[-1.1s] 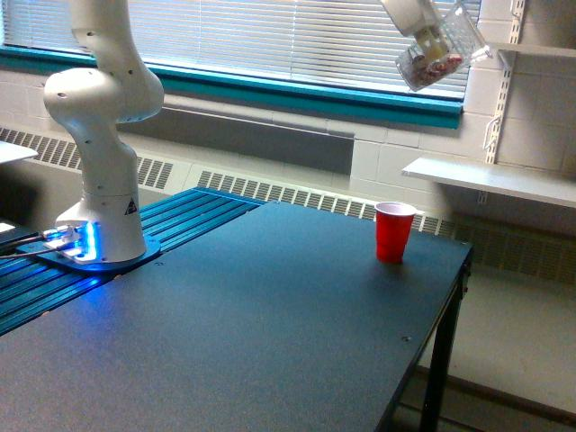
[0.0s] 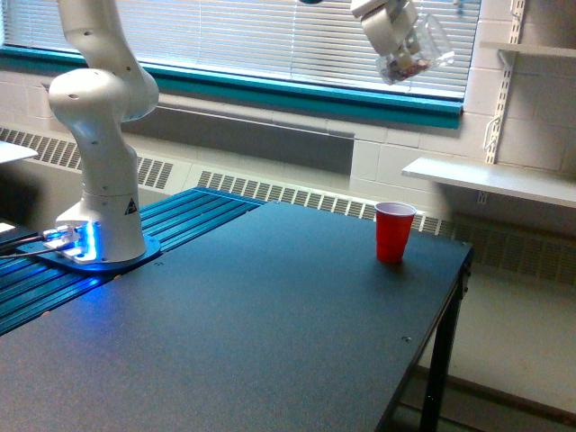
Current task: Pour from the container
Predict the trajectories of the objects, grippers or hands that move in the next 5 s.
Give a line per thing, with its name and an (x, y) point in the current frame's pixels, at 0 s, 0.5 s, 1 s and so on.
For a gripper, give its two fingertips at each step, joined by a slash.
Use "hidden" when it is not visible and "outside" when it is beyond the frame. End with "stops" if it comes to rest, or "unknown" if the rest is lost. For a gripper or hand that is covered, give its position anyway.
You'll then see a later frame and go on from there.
clear plastic container: (414, 50) (396, 65) (390, 97) (385, 122) (380, 139) (375, 149) (372, 157) stops
small red and white pieces: (405, 68) (387, 80) (381, 109) (378, 134) (374, 151) (370, 160) (367, 167) (369, 170) (374, 173) (379, 179) (385, 182)
gripper: (415, 59)/(416, 57) (392, 73)/(393, 71) (390, 98)/(391, 95) (380, 134)/(381, 132) (372, 151)/(373, 148) (367, 157)/(368, 155) (362, 163)/(363, 161) (365, 162)/(366, 160) (365, 165)/(367, 162) (364, 166)/(366, 164) (366, 161)/(368, 158)

